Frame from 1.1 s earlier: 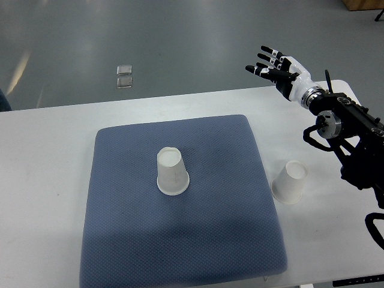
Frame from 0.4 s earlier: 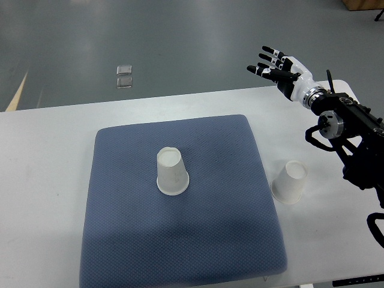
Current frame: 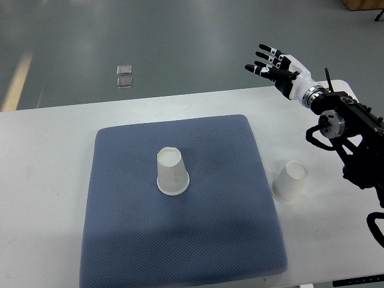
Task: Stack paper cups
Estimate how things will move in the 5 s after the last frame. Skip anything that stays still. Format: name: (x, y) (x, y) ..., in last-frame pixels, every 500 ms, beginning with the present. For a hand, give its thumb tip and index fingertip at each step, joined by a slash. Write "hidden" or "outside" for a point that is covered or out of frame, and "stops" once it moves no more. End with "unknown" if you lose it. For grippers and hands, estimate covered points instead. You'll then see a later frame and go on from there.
white paper cup: (290, 182) (290, 182) (290, 182) (290, 182) (290, 182) (290, 182) (290, 182) (289, 181) (275, 137) (223, 99) (180, 117)
black and white robot hand: (245, 67)/(260, 46) (246, 67)/(260, 45) (264, 70)/(273, 42) (288, 106)/(277, 67) (297, 142)/(275, 106) (305, 178)/(273, 145) (305, 184)/(276, 159) (301, 179)/(279, 163) (289, 135)/(268, 118) (240, 94)/(214, 76) (195, 111)/(168, 96)

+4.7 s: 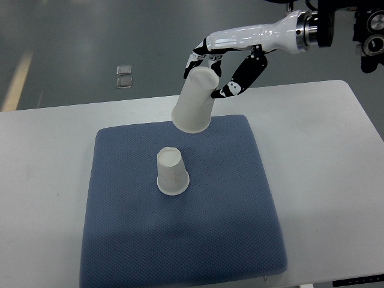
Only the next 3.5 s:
white paper cup: (195, 101) (170, 128) (170, 137) (167, 143) (169, 146) (171, 158) (172, 169) (172, 169)
black and white robot hand: (212, 95)/(185, 77) (184, 122)/(156, 108) (183, 132)/(155, 118) (179, 137)/(153, 123) (180, 141)/(154, 128) (187, 148)/(151, 124) (197, 137)/(158, 101) (211, 76)/(194, 28)

